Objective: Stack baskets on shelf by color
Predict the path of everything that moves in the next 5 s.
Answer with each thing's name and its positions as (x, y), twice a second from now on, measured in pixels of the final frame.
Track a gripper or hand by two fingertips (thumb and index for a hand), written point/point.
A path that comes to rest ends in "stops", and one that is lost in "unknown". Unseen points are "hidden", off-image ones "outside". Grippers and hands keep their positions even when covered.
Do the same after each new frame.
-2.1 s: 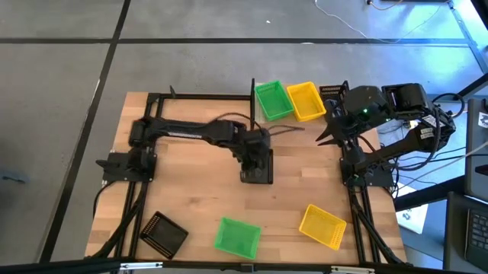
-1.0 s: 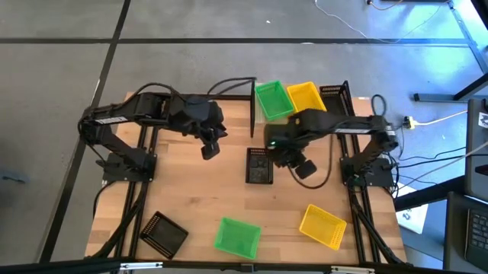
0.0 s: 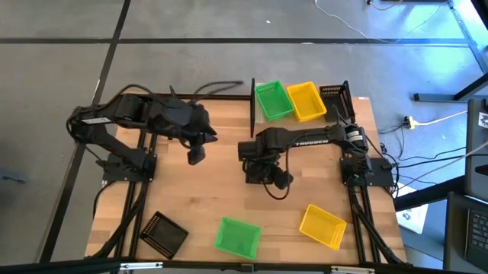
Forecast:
black plastic basket: (259, 166) (259, 166) (259, 166) (260, 165) (256, 162) (253, 153) (266, 121) (313, 88) (339, 87) (343, 92) (341, 93)
robot's left gripper: (218, 135)/(219, 140) (212, 131)/(213, 135) (211, 131)/(211, 136) (211, 131)/(211, 136) (211, 131)/(211, 136) (211, 131)/(212, 136) (211, 132)/(212, 136) (212, 127)/(213, 131) (214, 118)/(216, 122) stops
robot's right gripper: (270, 181)/(265, 176) (262, 186)/(259, 180) (255, 187)/(254, 181) (254, 187)/(253, 180) (255, 183)/(255, 183) (251, 176)/(251, 176) (264, 148)/(264, 148) (306, 111)/(306, 111) (336, 110)/(336, 110) stops

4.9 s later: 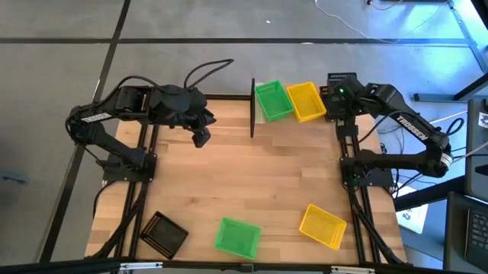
black plastic basket: (342, 93) (339, 96) (338, 97) (337, 98) (337, 97) (337, 97) (337, 97) (337, 96) (336, 96) (334, 100) (334, 100)

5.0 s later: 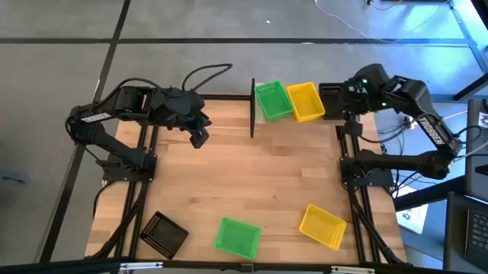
green plastic basket: (237, 237) (237, 237) (237, 237) (237, 237) (237, 237) (237, 237) (237, 236) (240, 228) (257, 153) (266, 108) (270, 100)
robot's left gripper: (210, 119)/(212, 122) (213, 138)/(214, 142) (226, 180)/(225, 184) (227, 208)/(226, 212) (231, 216)/(229, 219) (230, 217)/(229, 221) (232, 217)/(231, 221) (232, 218)/(232, 218) (243, 155)/(243, 155) (247, 103)/(247, 103) (252, 97)/(252, 97)
robot's right gripper: (333, 115)/(334, 108) (334, 131)/(332, 125) (324, 136)/(322, 129) (320, 143)/(317, 136) (318, 144)/(316, 137) (319, 144)/(316, 137) (319, 144)/(316, 137) (319, 144)/(316, 137) (317, 133)/(317, 126) (300, 119)/(300, 112) (288, 99)/(291, 92)

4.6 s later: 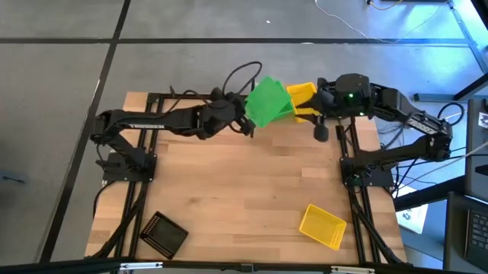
green plastic basket: (267, 101) (271, 100) (271, 101) (272, 104) (275, 103) (280, 99) (282, 97) (280, 98) (280, 98) (278, 97) (276, 98)
robot's left gripper: (247, 100)/(247, 100) (252, 97)/(252, 97) (252, 99)/(252, 99) (253, 99)/(256, 102) (253, 104)/(256, 108) stops
robot's right gripper: (295, 116)/(295, 108) (288, 97)/(291, 90) (285, 94)/(285, 92) (284, 94)/(284, 94) (288, 86)/(288, 86) (287, 82)/(287, 82) (287, 81)/(287, 81) (285, 81)/(285, 80) (285, 81)/(285, 80) (284, 81)/(284, 79) (283, 78)/(283, 72)

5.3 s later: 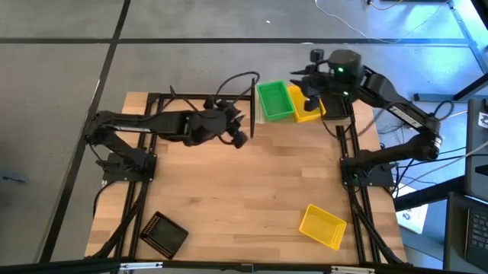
black plastic basket: (164, 234) (164, 234) (164, 234) (164, 234) (164, 234) (164, 234) (170, 226) (200, 184) (217, 128) (222, 102) (224, 99)
robot's left gripper: (243, 111)/(246, 115) (206, 172)/(207, 176) (186, 216)/(185, 221) (177, 219)/(176, 223) (177, 222)/(175, 226) (176, 223)/(174, 226) (178, 224)/(178, 224) (202, 176)/(202, 176) (210, 110)/(210, 110) (213, 87)/(213, 87) (214, 84)/(214, 84)
robot's right gripper: (290, 80)/(290, 73) (300, 107)/(299, 100) (301, 127)/(300, 120) (302, 129)/(301, 122) (302, 129)/(301, 122) (302, 129)/(301, 122) (302, 129)/(301, 122) (302, 121)/(302, 114) (285, 116)/(285, 109) (253, 105)/(254, 98) (242, 105)/(243, 98)

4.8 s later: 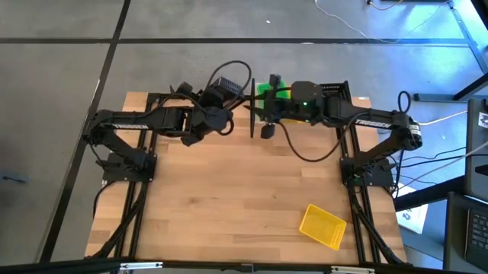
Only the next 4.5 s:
black plastic basket: (223, 98) (225, 99) (226, 100) (227, 100) (226, 100) (228, 100) (230, 101) (232, 106) (234, 105) (237, 97)
human hand: outside outside outside (155, 27)/(153, 33) (235, 35)/(231, 41) (330, 39)/(325, 45) (386, 47)/(380, 53) (421, 38)/(418, 43) (425, 23)/(429, 29) (448, 30)/(453, 35)
robot's left gripper: (214, 84)/(214, 84) (215, 85)/(215, 85) (216, 86)/(216, 86) (217, 87)/(217, 87) (217, 87)/(217, 87) (218, 88)/(218, 88) (220, 89)/(220, 89) (223, 91)/(226, 93) (223, 102)/(225, 104) (224, 111)/(227, 113)
robot's right gripper: (244, 105)/(245, 98) (238, 102)/(239, 95) (238, 105)/(239, 98) (237, 104)/(238, 97) (237, 100)/(239, 93) (237, 94)/(238, 91) (238, 92)/(238, 91) (240, 92)/(240, 92) (242, 90)/(242, 90) (254, 84)/(254, 84)

